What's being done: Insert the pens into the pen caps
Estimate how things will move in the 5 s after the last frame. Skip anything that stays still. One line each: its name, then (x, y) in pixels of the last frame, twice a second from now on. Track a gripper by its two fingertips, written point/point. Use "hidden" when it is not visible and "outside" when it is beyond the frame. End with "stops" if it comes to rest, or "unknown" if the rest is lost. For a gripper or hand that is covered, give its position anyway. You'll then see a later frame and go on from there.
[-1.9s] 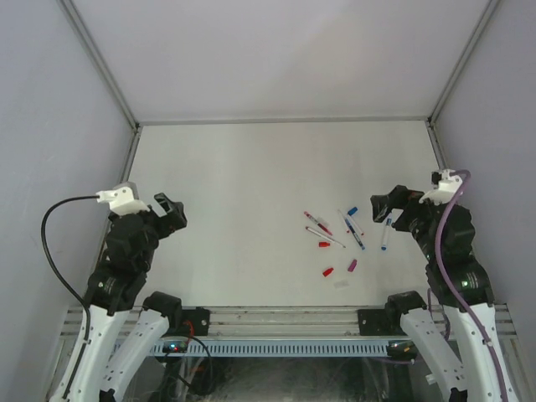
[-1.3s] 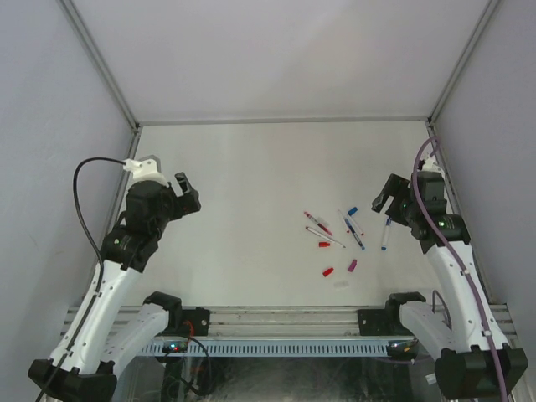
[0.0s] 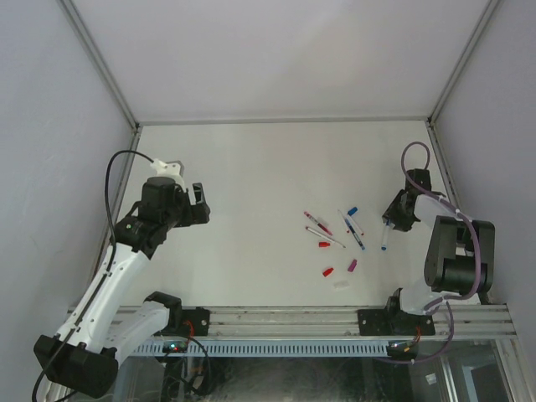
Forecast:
white marker with blue band: (387, 231) (386, 228) (377, 220) (346, 212) (300, 215) (290, 210) (285, 210) (283, 210) (275, 209) (268, 208) (251, 205)
robot's left gripper: (180, 213)/(208, 210) (181, 214)/(208, 211) (175, 207)/(204, 203) (223, 202)/(249, 208) (253, 199)/(273, 211) (267, 202)/(282, 213) (280, 211)/(289, 219) (286, 218)/(290, 221) (285, 219)/(287, 221) (266, 216)/(269, 218) (249, 213)/(253, 215)
robot's right gripper: (387, 222)/(394, 227) (388, 220)/(390, 221) (393, 203)/(395, 204) (341, 198)/(343, 198) (301, 200)/(302, 200) (292, 194)/(293, 194) (287, 195)/(287, 195) (286, 195)/(287, 195) (289, 197)/(291, 197) (328, 204)/(339, 204) (352, 217)/(365, 221)

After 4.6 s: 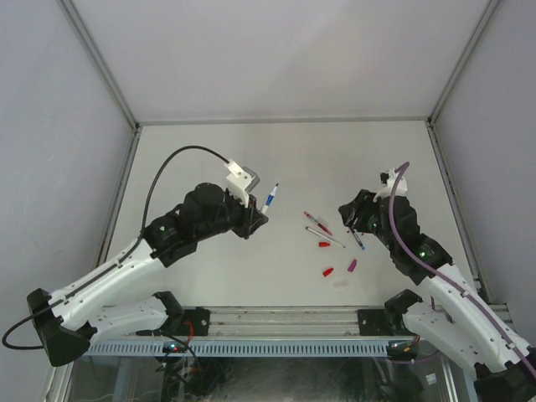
white marker with blue band: (265, 208) (247, 204) (235, 198) (234, 200) (234, 202) (233, 202) (221, 194) (209, 188) (199, 185) stops
blue pen cap: hidden (353, 211) (353, 211) (353, 211) (352, 211) (351, 208) (346, 196) (318, 205) (279, 231) (273, 239) (272, 246)
robot's left gripper: (263, 216)/(266, 218) (244, 211)/(247, 213) (233, 208)/(236, 210) (231, 208)/(235, 210) (232, 210)/(235, 212) (231, 211)/(235, 212) (225, 207)/(229, 209) (211, 197)/(215, 198) (200, 193)/(204, 193) stops
robot's right gripper: (341, 207)/(353, 209) (353, 219)/(365, 223) (350, 204)/(362, 208) (353, 200)/(363, 208) (350, 207)/(359, 214) (353, 209)/(353, 210) (360, 198)/(360, 198) (300, 204)/(300, 204) (270, 229)/(270, 229) (266, 244)/(266, 244) (269, 248)/(269, 248)

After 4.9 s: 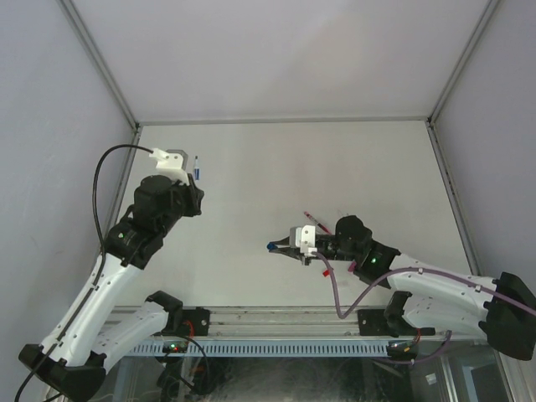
blue pen cap: (271, 246) (274, 243) (280, 217) (303, 219) (302, 219) (284, 248) hidden hidden hidden hidden (291, 270)
robot's right gripper: (269, 247)/(269, 247) (271, 244)/(271, 244) (278, 211)/(279, 211) (307, 214)/(307, 214) (299, 215)/(300, 215) (282, 251)/(282, 251) (288, 268)/(288, 268) (288, 272)/(288, 272) (293, 277)/(285, 270) (285, 270)/(279, 258) (276, 242)/(294, 218)

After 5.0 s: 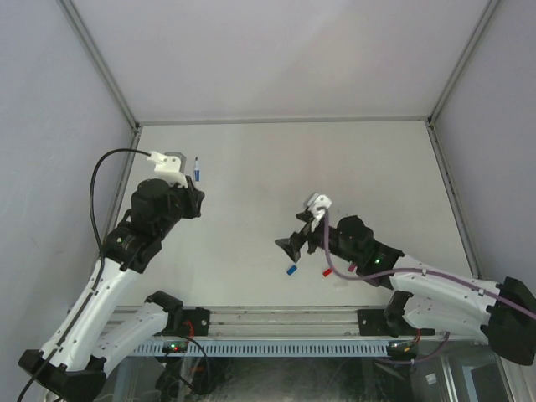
robot's right gripper: (277, 238)/(296, 216) (303, 206)/(322, 205) (317, 190)/(343, 194) (313, 203)/(337, 211) (279, 226)/(304, 242) (277, 239)/(301, 256) (279, 244)/(299, 260) (281, 250)/(300, 265) (282, 252)/(299, 265) (282, 255)/(298, 267) (283, 259)/(296, 268)

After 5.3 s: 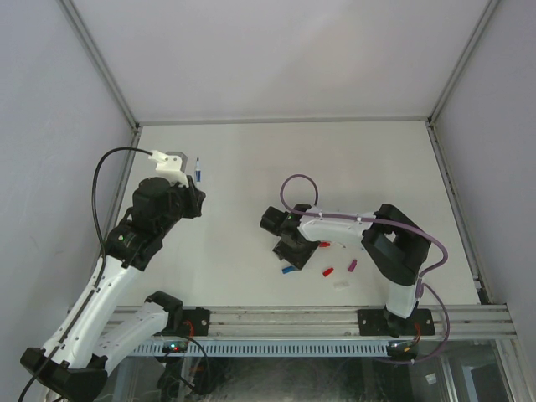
white marker with blue band: (198, 185) (198, 185) (198, 185) (198, 185) (198, 185) (198, 185) (196, 185) (194, 185) (193, 184) (194, 185) (219, 195)
blue pen cap: (288, 270) (287, 270) (286, 270) (286, 270) (286, 270) (284, 270) hidden hidden hidden (286, 229) (294, 227)
robot's left gripper: (199, 194)/(203, 194) (199, 194)/(203, 194) (199, 194)/(203, 194) (199, 194)/(203, 194) (199, 194)/(203, 194) (199, 194)/(203, 194) (198, 194)/(202, 194) (196, 193)/(200, 193) (194, 192)/(198, 192) (195, 193)/(199, 193) (221, 206)/(225, 207)
robot's right gripper: (284, 261)/(295, 269) (287, 264)/(294, 268) (285, 262)/(293, 268) (284, 265)/(292, 272) (284, 268)/(291, 273) (286, 270)/(288, 272) (274, 257)/(276, 257) (257, 253)/(259, 252) (281, 237)/(283, 236) (284, 231)/(286, 230) (293, 230)/(295, 229)

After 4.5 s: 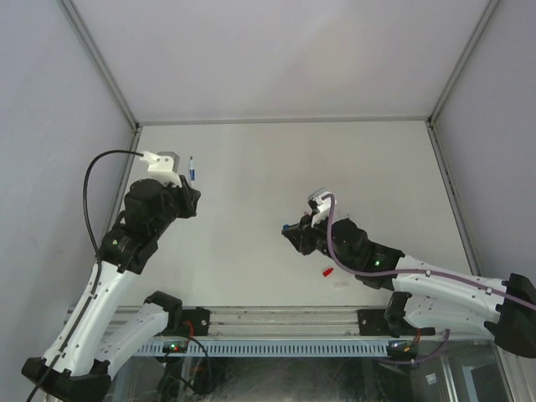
white marker with blue band: (193, 184) (218, 195) (235, 197) (246, 170) (249, 167) (256, 178) (266, 192) (268, 201) stops
blue pen cap: (286, 229) (293, 228) (312, 215) (315, 198) (315, 184) (316, 182) (317, 186) (313, 185) (305, 181) (293, 176) (280, 177)
robot's left gripper: (194, 193)/(198, 193) (220, 205)/(224, 206) (236, 205)/(239, 206) (244, 176)/(248, 178) (246, 170)/(250, 171) (253, 181)/(257, 183) (267, 202)/(271, 204) (274, 208)/(277, 210) (265, 206)/(268, 208) stops
robot's right gripper: (284, 231)/(286, 230) (292, 231)/(294, 229) (312, 214)/(314, 213) (314, 194)/(316, 193) (312, 186)/(314, 185) (314, 180)/(315, 179) (315, 186)/(316, 185) (312, 186)/(313, 185) (304, 181)/(306, 180) (293, 178)/(294, 177) (277, 180)/(278, 179)

